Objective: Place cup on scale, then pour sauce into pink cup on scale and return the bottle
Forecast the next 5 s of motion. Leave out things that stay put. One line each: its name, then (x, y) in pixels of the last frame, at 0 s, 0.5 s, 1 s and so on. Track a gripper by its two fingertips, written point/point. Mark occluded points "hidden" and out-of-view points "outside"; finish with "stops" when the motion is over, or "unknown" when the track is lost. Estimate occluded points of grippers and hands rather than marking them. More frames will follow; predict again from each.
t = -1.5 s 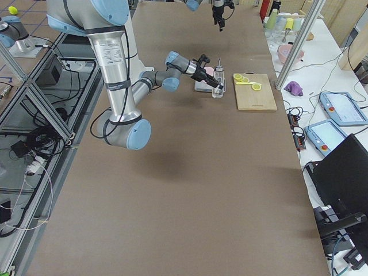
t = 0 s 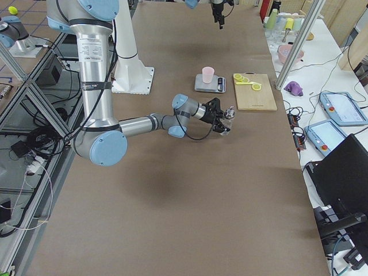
clear glass sauce bottle with metal spout: (228, 121) (226, 125) (225, 128) (224, 130) stops
robot's right gripper: (229, 121)/(229, 130) (227, 128)/(228, 137) (227, 131)/(228, 139) (225, 131)/(226, 139) (224, 127)/(226, 137) (221, 124)/(223, 136) (215, 128)/(217, 140) (201, 127)/(203, 140) (201, 120)/(202, 136) (214, 120)/(215, 136) (212, 138)/(216, 155)

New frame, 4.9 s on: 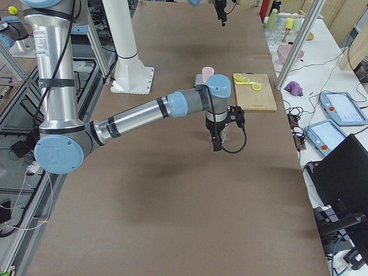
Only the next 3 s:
robot's left gripper: (219, 21)/(223, 27) (223, 7)/(225, 13) outside/(219, 1) outside stops
robot's right gripper: (212, 133)/(216, 149) (211, 151)/(214, 169) (207, 157)/(209, 176) (205, 158)/(207, 178) (206, 158)/(207, 178) (207, 159)/(208, 179) (207, 161)/(208, 181)

